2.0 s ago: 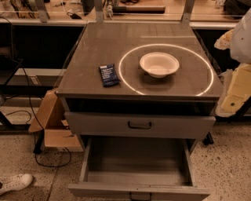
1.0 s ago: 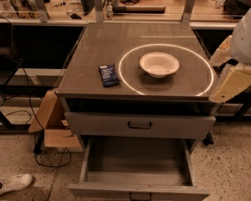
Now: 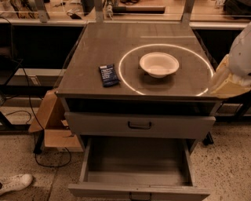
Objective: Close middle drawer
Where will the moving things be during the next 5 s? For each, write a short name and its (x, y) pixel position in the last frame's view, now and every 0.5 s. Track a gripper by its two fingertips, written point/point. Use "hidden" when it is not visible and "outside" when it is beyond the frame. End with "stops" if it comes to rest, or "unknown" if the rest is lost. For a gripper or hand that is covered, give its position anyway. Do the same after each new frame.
robot gripper: (210, 84)/(209, 91) (203, 110)/(203, 116) (198, 135)/(197, 141) (194, 157)/(194, 163) (190, 173)/(189, 178) (187, 189)/(185, 194) (184, 197)/(182, 199) outside outside outside outside

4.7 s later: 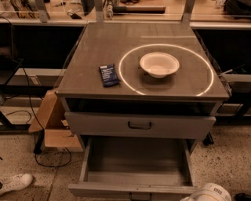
gray drawer with black handle: (138, 167) (138, 167) (138, 167) (138, 164) (138, 161) (138, 158) (138, 156) (138, 154) (138, 150) (138, 145) (138, 141)
robot gripper: outside outside outside outside outside (149, 192)/(147, 196) (148, 189)/(146, 193) (147, 185)/(145, 189) (145, 181)/(144, 185) (143, 176)/(141, 180) (142, 172)/(140, 175)

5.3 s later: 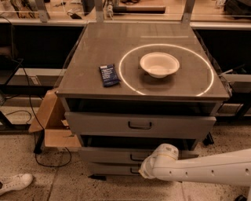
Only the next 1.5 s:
robot gripper: (141, 168)/(139, 172) (140, 165)/(138, 169) (139, 163)/(137, 166) (144, 168)/(142, 172)

